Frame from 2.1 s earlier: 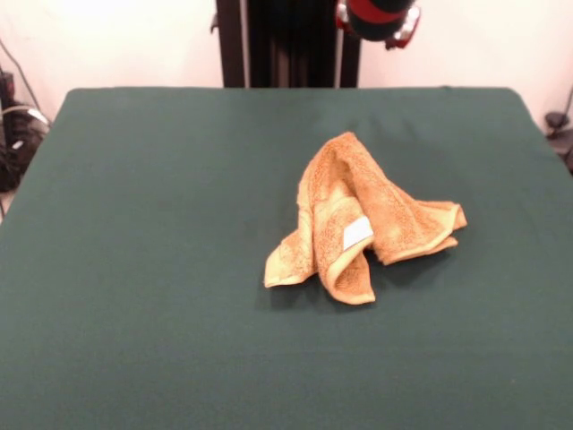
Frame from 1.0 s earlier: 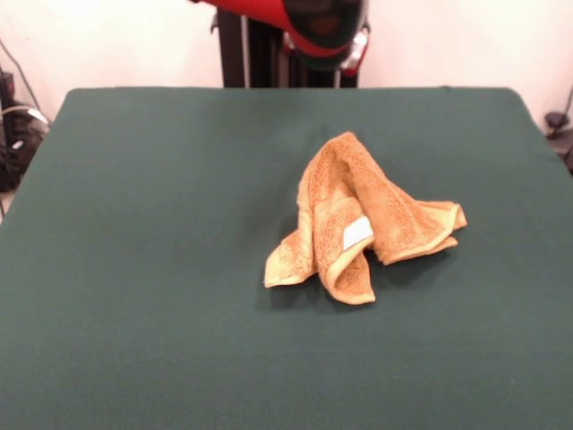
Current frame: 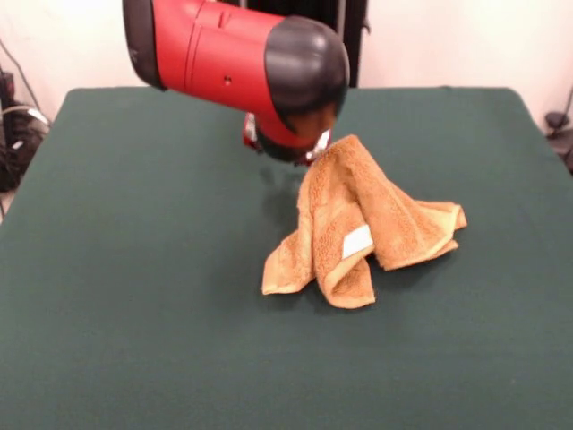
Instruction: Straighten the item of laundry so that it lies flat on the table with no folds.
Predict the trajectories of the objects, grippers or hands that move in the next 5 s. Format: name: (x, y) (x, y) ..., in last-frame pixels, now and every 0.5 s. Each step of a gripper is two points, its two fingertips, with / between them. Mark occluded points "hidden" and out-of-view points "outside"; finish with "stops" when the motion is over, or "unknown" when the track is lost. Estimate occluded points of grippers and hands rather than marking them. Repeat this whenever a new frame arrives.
gripper: (292, 161)/(264, 151) (287, 189)/(258, 180) (286, 190)/(257, 182) (286, 190)/(257, 183) (288, 197)/(258, 190) (289, 215)/(257, 208) (284, 213)/(249, 205) (302, 188)/(264, 179) (350, 187)/(311, 179) (386, 207)/(348, 201) (405, 230)/(369, 226)

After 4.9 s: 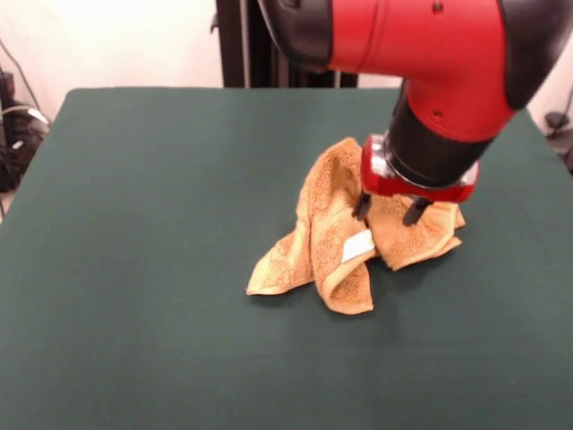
orange towel: (354, 228) (355, 230) (354, 231) (354, 231) (356, 231) (356, 230) (356, 229) (357, 213) (368, 192) (352, 177) (343, 199)
gripper: (404, 226)/(368, 221) (398, 248)/(364, 244) (396, 251)/(361, 246) (397, 250)/(362, 245) (399, 250)/(365, 245) (382, 247)/(382, 247) (382, 245)/(382, 245) (396, 207)/(396, 207) (412, 136)/(412, 136) (384, 106)/(384, 106) outside

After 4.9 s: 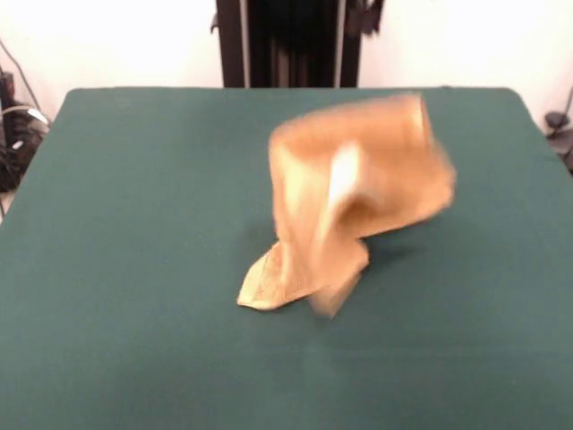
orange towel: (346, 191) (330, 234) stops
gripper: (362, 30)/(362, 30) outside outside outside outside outside outside (287, 9)/outside (281, 53)/(237, 36) (283, 94)/(241, 79) (287, 133)/(247, 120)

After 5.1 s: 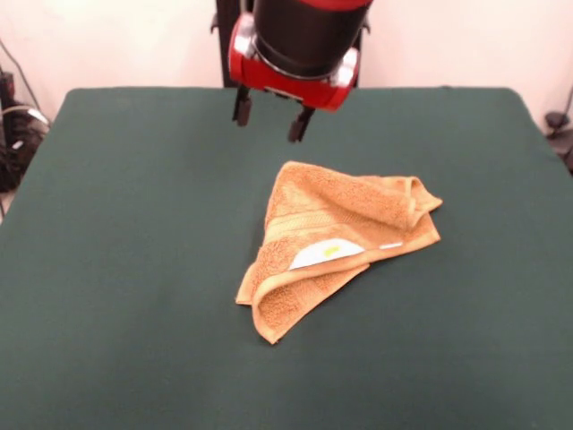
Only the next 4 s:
gripper: (287, 139)/(248, 126) (290, 162)/(252, 150) (315, 182)/(279, 169) (384, 164)/(359, 136) (423, 147)/(418, 111) (371, 106)/(375, 72) (295, 99)/(302, 68) (267, 126)/(274, 97) (269, 162)/(277, 134)

